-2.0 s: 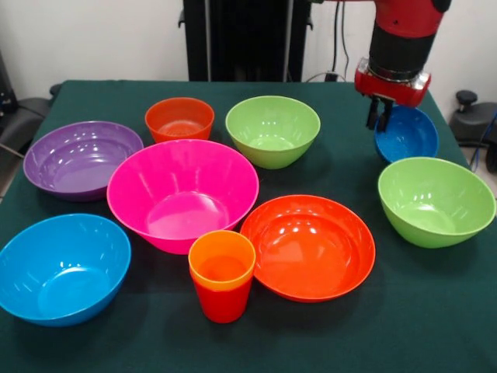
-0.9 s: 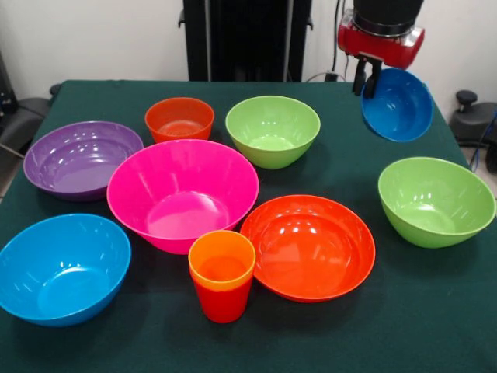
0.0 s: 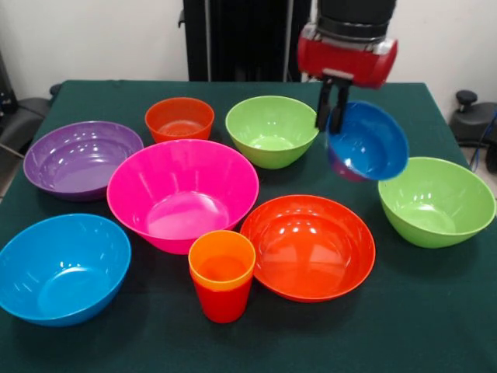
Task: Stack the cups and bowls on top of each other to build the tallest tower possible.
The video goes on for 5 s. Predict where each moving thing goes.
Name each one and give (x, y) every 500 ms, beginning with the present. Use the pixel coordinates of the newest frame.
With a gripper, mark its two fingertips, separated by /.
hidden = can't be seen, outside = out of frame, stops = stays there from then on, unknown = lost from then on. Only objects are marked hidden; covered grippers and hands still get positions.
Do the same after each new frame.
small dark blue bowl: (367, 142) (315, 197) (333, 207) (358, 201) (369, 187) (372, 181) (351, 168) (289, 147) (157, 129) (124, 144) (156, 154)
gripper: (335, 130)/(335, 130) (279, 187)/(279, 187) (288, 204)/(288, 204) (323, 195)/(323, 195) (327, 182)/(327, 182) (325, 177)/(325, 177) (310, 170)/(310, 170) (241, 135)/(241, 135) (107, 107)/(107, 107) (59, 119)/(59, 119) (102, 135)/(102, 135)

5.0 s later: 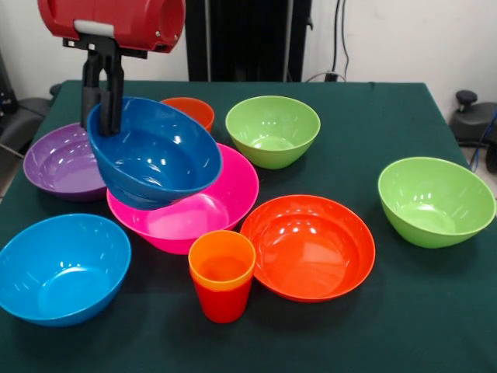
small dark blue bowl: (154, 153) (172, 159) (182, 167) (226, 193) (239, 205) (245, 206) (235, 200) (220, 200) (223, 209) (235, 214) (249, 213)
gripper: (101, 134)/(101, 134) (122, 143)/(122, 143) (129, 149)/(129, 149) (170, 176)/(170, 176) (189, 192)/(189, 192) (198, 195)/(198, 195) (192, 190)/(192, 190) (178, 191)/(178, 191) (181, 202)/(181, 202) (198, 208)/(198, 208) (212, 208)/(212, 208)

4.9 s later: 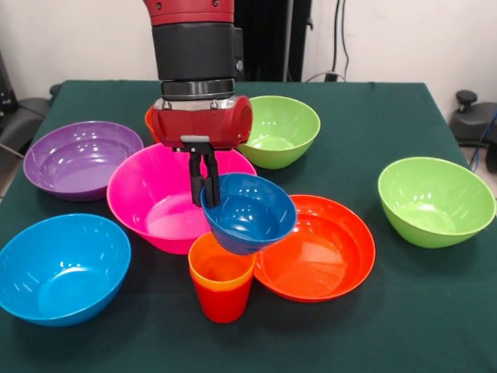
small dark blue bowl: (248, 213) (249, 214) (251, 213) (250, 216) (247, 218) (244, 217) (240, 216) (230, 216) (220, 218) (209, 218) (202, 222)
nested red and orange cups: (222, 276) (222, 276) (222, 276) (222, 276) (222, 276) (222, 276) (222, 276) (222, 276) (223, 274) (215, 268) (212, 269)
gripper: (210, 208)/(210, 208) (211, 208)/(211, 208) (212, 207)/(212, 207) (213, 208)/(213, 208) (209, 211)/(209, 211) (205, 210)/(205, 210) (202, 209)/(202, 209) (195, 209)/(195, 209) (190, 210)/(190, 210) (181, 212)/(181, 212) (170, 214)/(170, 214)

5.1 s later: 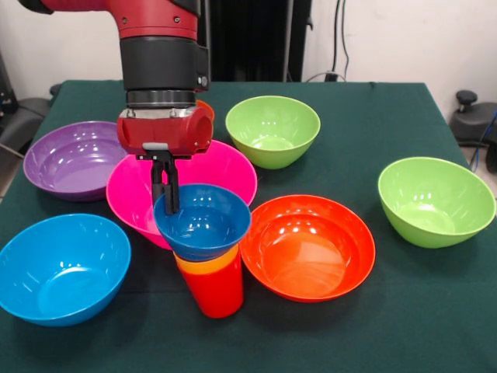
small dark blue bowl: (202, 222) (207, 223) (224, 227) (241, 232) (244, 233) (247, 234) (245, 233) (236, 231) (230, 229) (229, 228) (218, 235)
nested red and orange cups: (212, 269) (214, 269) (221, 271) (228, 273) (230, 273) (231, 274) (230, 273) (225, 272) (223, 272) (222, 272) (217, 276)
gripper: (170, 214)/(170, 214) (171, 215)/(171, 215) (194, 220)/(194, 220) (208, 225)/(208, 225) (213, 225)/(213, 225) (216, 226)/(216, 226) (214, 225)/(214, 225) (204, 222)/(204, 222) (198, 220)/(198, 220) stops

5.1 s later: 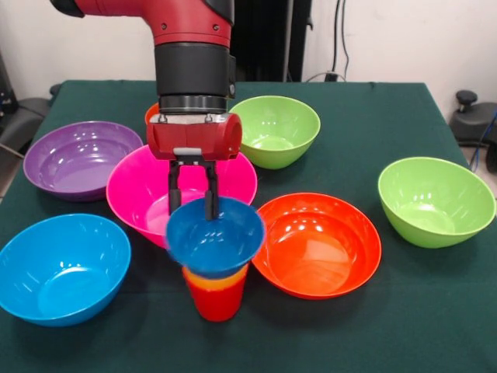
gripper: (204, 220)/(191, 220) (213, 221)/(182, 219) (211, 220)/(180, 218) (202, 203)/(169, 200) (191, 179)/(157, 174) (278, 155)/(241, 147) (341, 113)/(305, 104) (326, 98)/(291, 88) (287, 80)/(256, 69) (213, 32)/(187, 20) (148, 17)/(127, 6)

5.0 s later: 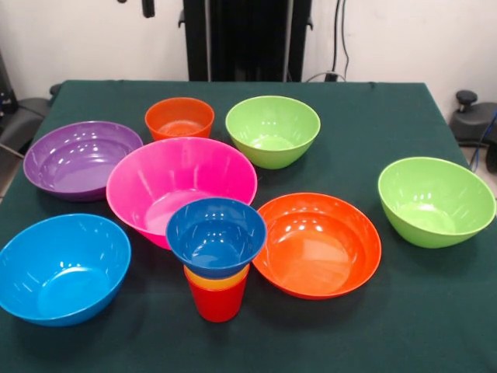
gripper: (148, 17)/(127, 6) (159, 35)/(139, 26) (184, 37)/(164, 29) (187, 47)/(165, 41) (195, 62)/(173, 57) (203, 68)/(182, 64) (199, 75)/(178, 71) (189, 88)/(169, 85) (185, 98)/(166, 95) (180, 100)/(161, 97) (175, 100)/(157, 97)

